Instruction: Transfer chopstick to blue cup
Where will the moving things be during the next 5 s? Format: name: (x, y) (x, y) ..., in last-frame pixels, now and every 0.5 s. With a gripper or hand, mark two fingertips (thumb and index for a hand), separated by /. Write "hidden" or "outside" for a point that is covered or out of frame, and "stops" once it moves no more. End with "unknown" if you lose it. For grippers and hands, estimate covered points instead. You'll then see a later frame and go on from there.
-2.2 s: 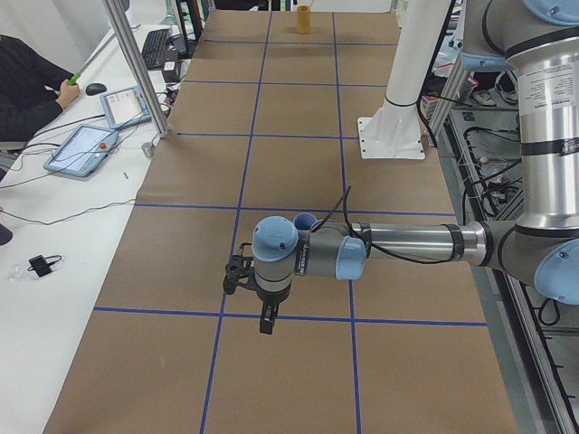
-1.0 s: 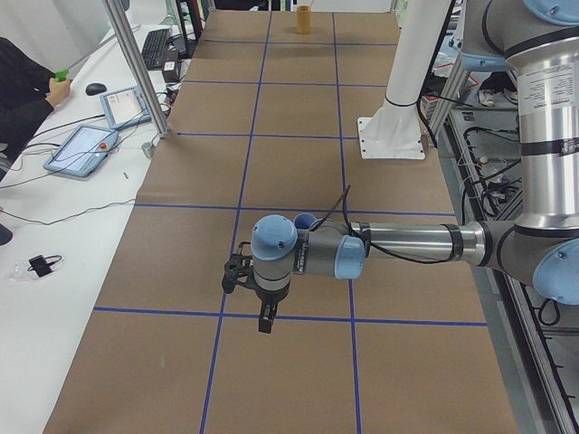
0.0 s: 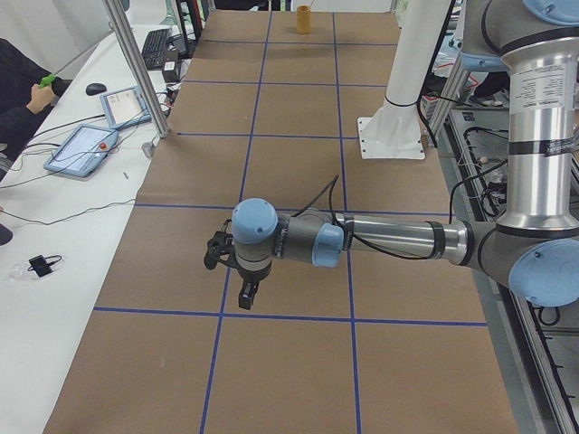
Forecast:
blue cup: hidden hidden hidden (305, 230) (305, 230) (305, 230) (305, 230) (292, 201) (277, 169) (263, 136) (259, 124)
human hand: (45, 86)/(52, 89) (52, 87)/(59, 91) (59, 87)/(65, 92) stops
robot's left gripper: (247, 300)/(258, 269) (242, 270)/(250, 241) (277, 243)/(277, 216) (300, 241)/(299, 216) (301, 244)/(301, 220) (299, 244)/(300, 221) (302, 240)/(303, 223) (300, 222)/(300, 220) (276, 185)/(276, 184) (261, 141)/(261, 141) (262, 124)/(262, 123)

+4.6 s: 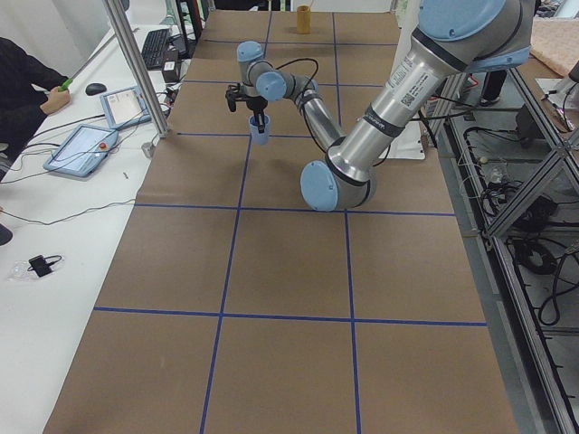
robot's left gripper: (262, 135)/(261, 134) (261, 124)/(261, 123) (263, 126)/(263, 126) (267, 127)/(267, 126) (266, 128)/(265, 117) (253, 121)/(250, 105) (253, 123)/(250, 105) (254, 125)/(251, 107) stops
robot's right gripper: (289, 6)/(289, 2) (289, 6)/(289, 2) (290, 6)/(290, 2) (290, 7)/(290, 2) (290, 6)/(291, 2) (295, 2)/outside outside (315, 0)/outside (316, 2)/outside stops

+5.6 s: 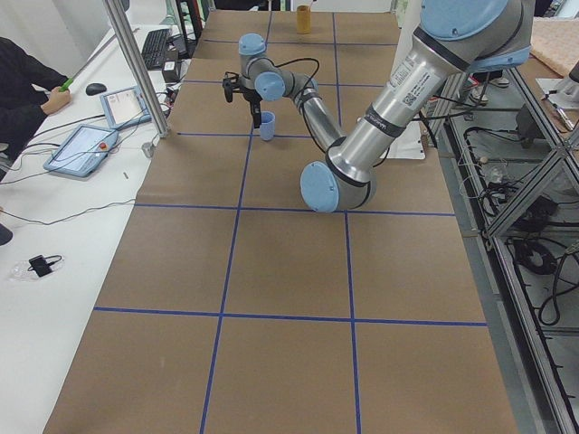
pink chopstick: (308, 12) (305, 11) (302, 11) (302, 9) (285, 7) (267, 5) (249, 3) (253, 20) (264, 49) (273, 77) (276, 98)
robot's left gripper: (257, 129)/(254, 112) (257, 129)/(254, 111) (258, 129)/(254, 111) (259, 129)/(256, 111) (260, 132)/(258, 113) (244, 146)/(245, 127) (216, 175)/(221, 154) (189, 208)/(199, 185) (181, 225)/(192, 200) (181, 231)/(192, 206) (180, 236)/(191, 211)
robot's right gripper: (315, 1)/(314, 0) outside outside outside outside outside outside (260, 6)/(260, 5) (281, 43)/(281, 43) (290, 74)/(290, 73) (289, 82)/(289, 81)

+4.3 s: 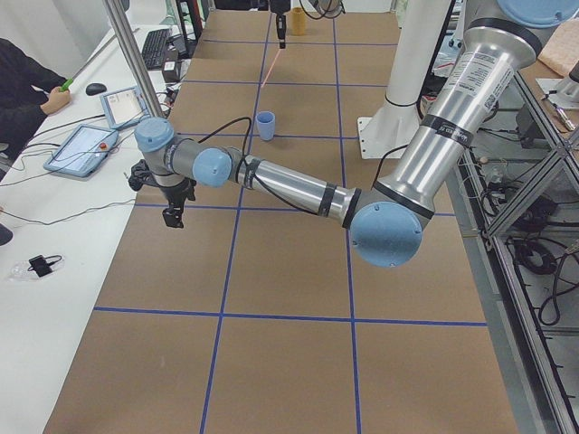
pink chopstick: (271, 68) (276, 94) (275, 101) (273, 106) (271, 111) stops
robot's left gripper: (181, 229)/(192, 204) (181, 234)/(191, 209) (179, 238)/(190, 213) (179, 239)/(190, 214) (180, 239)/(190, 214) (179, 239)/(190, 214) (179, 236)/(190, 211) (182, 233)/(195, 208) (190, 246)/(204, 221) (201, 269)/(213, 242) (220, 303)/(228, 273)
robot's right gripper: (288, 69)/(288, 68) (290, 79)/(290, 78) (288, 85)/(287, 84) (284, 92)/(284, 91) (282, 95)/(282, 94) (279, 100)/(279, 96) (272, 90)/(273, 81) (264, 57)/(266, 48) (258, 33)/(257, 23) (271, 16)/(271, 9) (280, 17)/(281, 10)

